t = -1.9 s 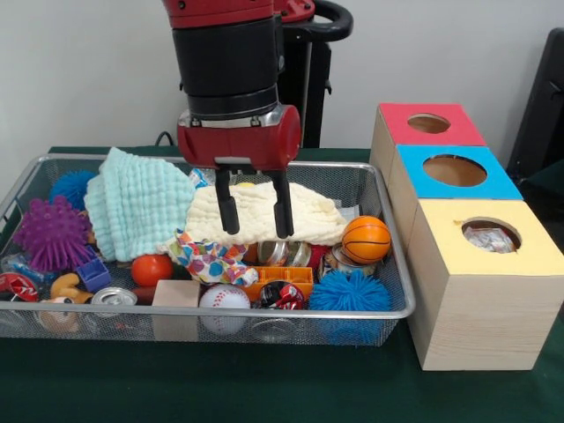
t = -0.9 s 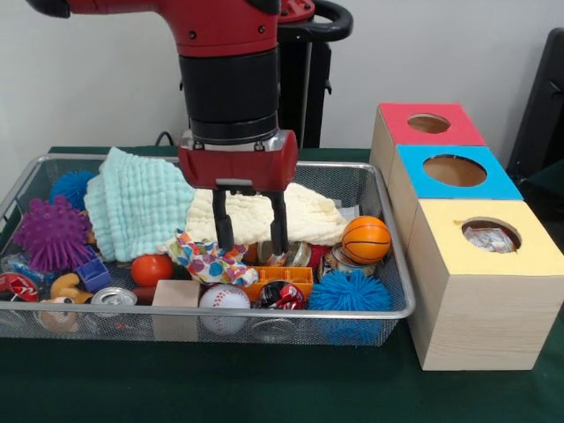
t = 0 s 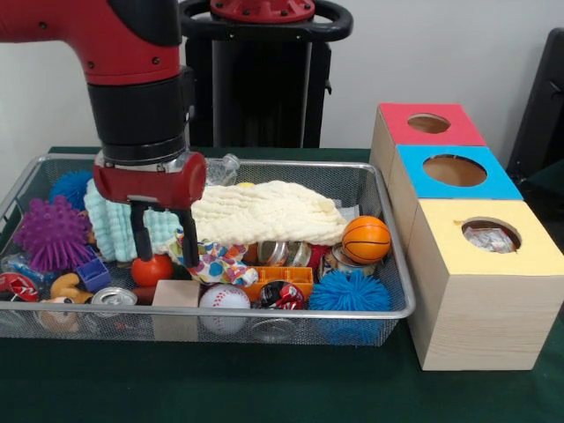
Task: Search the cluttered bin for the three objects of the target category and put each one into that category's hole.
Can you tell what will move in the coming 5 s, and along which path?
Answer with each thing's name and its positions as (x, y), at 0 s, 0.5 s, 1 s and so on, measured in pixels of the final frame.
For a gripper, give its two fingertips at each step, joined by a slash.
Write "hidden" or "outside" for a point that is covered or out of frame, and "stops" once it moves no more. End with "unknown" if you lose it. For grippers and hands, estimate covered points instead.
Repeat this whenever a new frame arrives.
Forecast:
crumpled polka-dot wrapping paper: (211, 260) (211, 260) (211, 260) (211, 260) (219, 261) (233, 257) (237, 255) (238, 255) (236, 258) (232, 260) (232, 260)
gripper: (186, 264)/(150, 260) (233, 283)/(195, 281) (251, 271)/(216, 271) (219, 269)/(186, 269) (231, 272)/(198, 272) (270, 262)/(237, 264) (278, 261)/(245, 263) (276, 260)/(244, 262) (264, 256)/(231, 257) (249, 252)/(249, 252) (279, 250)/(279, 250)

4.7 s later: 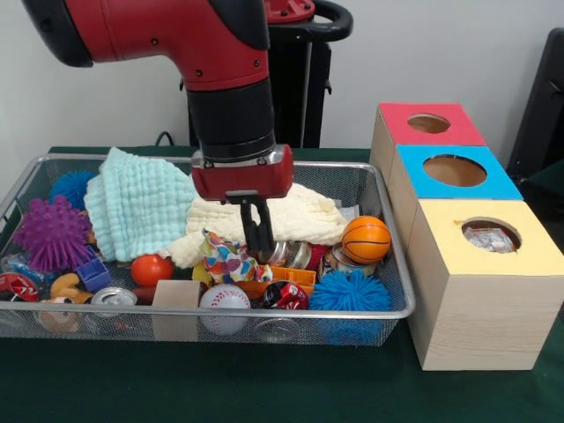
gripper: (261, 251)/(261, 251) (280, 250)/(280, 250) (261, 247)/(225, 248) (236, 247)/(202, 247) (290, 249)/(255, 251) (295, 256)/(261, 258) (261, 254)/(228, 255) (266, 247)/(234, 249) (271, 246)/(238, 248) (249, 246)/(217, 247) (231, 248)/(199, 249)

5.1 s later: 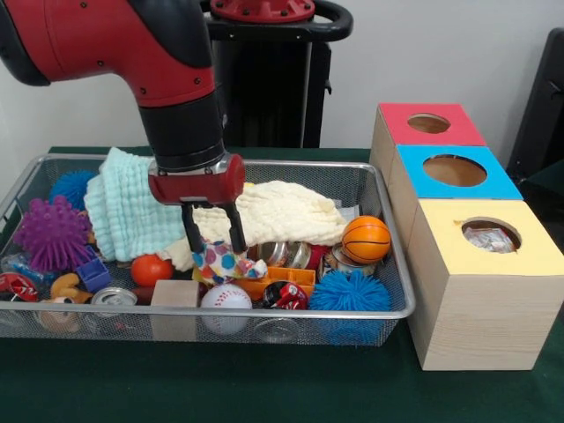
crumpled polka-dot wrapping paper: (226, 263) (256, 267) (278, 273) (282, 277) (285, 270) (300, 250) (328, 221) (359, 197) (390, 188) (421, 181) (440, 179)
cream cloth: (260, 219) (263, 223) (267, 228) (268, 229) (268, 228) stops
white baseball: (227, 309) (240, 310) (251, 311) (253, 311) (253, 311) (244, 310) stops
orange toy brick: (271, 283) (286, 283) (297, 284) (299, 283) (297, 282) (293, 281) stops
crushed red and black can: (282, 310) (293, 311) (303, 311) (304, 311) (304, 311) (298, 310) stops
gripper: (236, 253)/(204, 254) (284, 272)/(252, 274) (280, 283)/(267, 284) (278, 286)/(277, 286) (282, 280)/(282, 280) (307, 247)/(307, 247) (342, 217)/(342, 217) (364, 205)/(363, 205) (403, 195)/(403, 195) (433, 189)/(433, 189) (445, 190)/(444, 190)

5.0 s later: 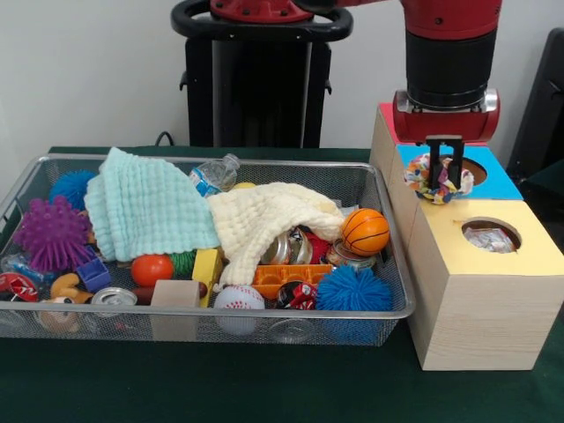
crumpled polka-dot wrapping paper: (438, 179) (459, 184) (501, 202) (510, 216) (487, 225) (492, 228) (493, 229) (499, 231) (511, 234) stops
gripper: (440, 188)/(440, 188) (459, 196)/(459, 196) (501, 213)/(501, 213) (513, 227)/(512, 227) (489, 236)/(488, 236) (496, 240)/(496, 240) (497, 242)/(496, 242) (503, 244)/(489, 243) (510, 263)/(467, 258) (510, 263)/(467, 259) (488, 263)/(480, 262)

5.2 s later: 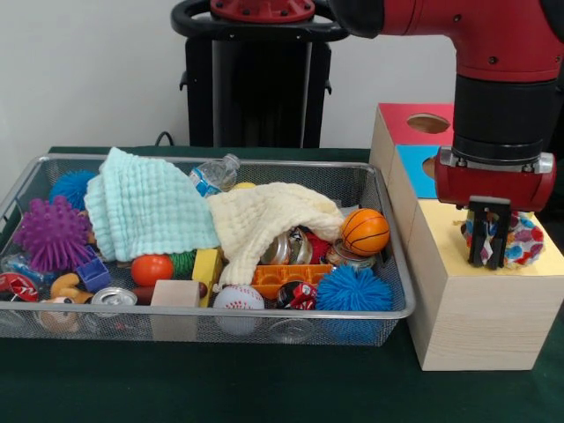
crumpled polka-dot wrapping paper: (505, 238) (506, 238) (507, 226) (501, 200) (503, 194) (502, 197) (498, 207) (498, 226) (498, 231) (499, 234) hidden
gripper: (480, 264)/(480, 264) (482, 264)/(482, 264) (483, 250)/(483, 250) (473, 219)/(473, 219) (476, 215)/(476, 215) (476, 221)/(476, 221) (473, 230)/(473, 230) (472, 250)/(472, 250) (475, 282)/(475, 282) (469, 290)/(469, 290) (469, 290)/(469, 290)

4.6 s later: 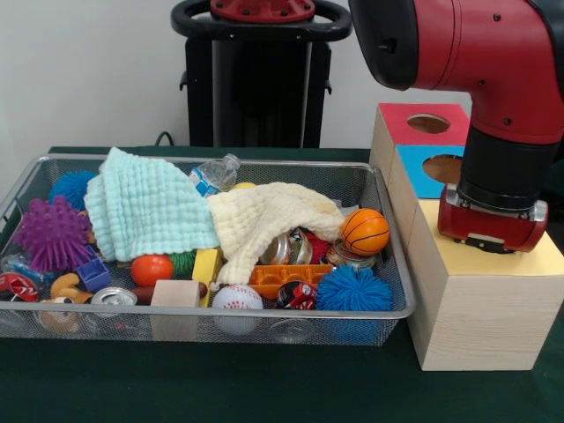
crumpled polka-dot wrapping paper: (499, 234) hidden hidden hidden (502, 228) (504, 227) (507, 226) (509, 224) (510, 221) stops
white baseball: (238, 310) (236, 310) (232, 309) (224, 309) stops
gripper: (469, 290)/(469, 290) (469, 290)/(469, 290) (463, 289)/(463, 289) (465, 286)/(465, 286) (477, 276)/(477, 276) (490, 262)/(490, 262) (489, 261)/(489, 261) (485, 251)/(485, 251) (473, 239)/(473, 239) stops

